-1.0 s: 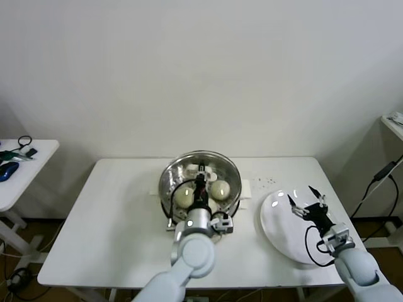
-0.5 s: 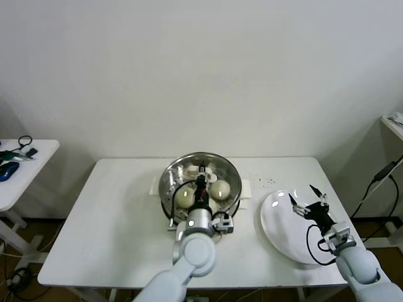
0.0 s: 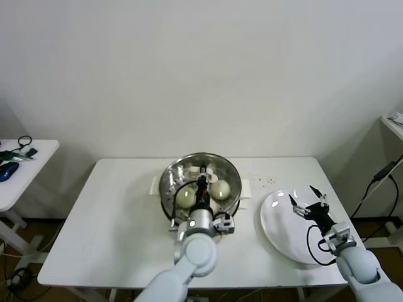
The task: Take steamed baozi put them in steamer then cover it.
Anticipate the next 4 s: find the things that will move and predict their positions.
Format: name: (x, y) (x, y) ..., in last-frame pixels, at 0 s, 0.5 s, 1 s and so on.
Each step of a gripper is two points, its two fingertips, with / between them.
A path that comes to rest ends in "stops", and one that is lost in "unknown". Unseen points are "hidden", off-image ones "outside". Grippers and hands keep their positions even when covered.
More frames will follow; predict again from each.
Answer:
robot's left gripper: (203, 163)/(203, 164) (203, 165)/(203, 167) (203, 165)/(203, 166) (200, 160)/(201, 170) (190, 158)/(194, 177) (160, 159)/(171, 177) (104, 180)/(130, 192) (86, 202)/(116, 204) (78, 207)/(109, 206)
robot's right gripper: (311, 187)/(290, 196) (311, 187)/(289, 196) (310, 187)/(289, 196) (310, 187)/(288, 196) (310, 188)/(288, 197) (310, 190)/(288, 198) (308, 191)/(286, 198) (306, 194)/(284, 201) (305, 195)/(283, 202)

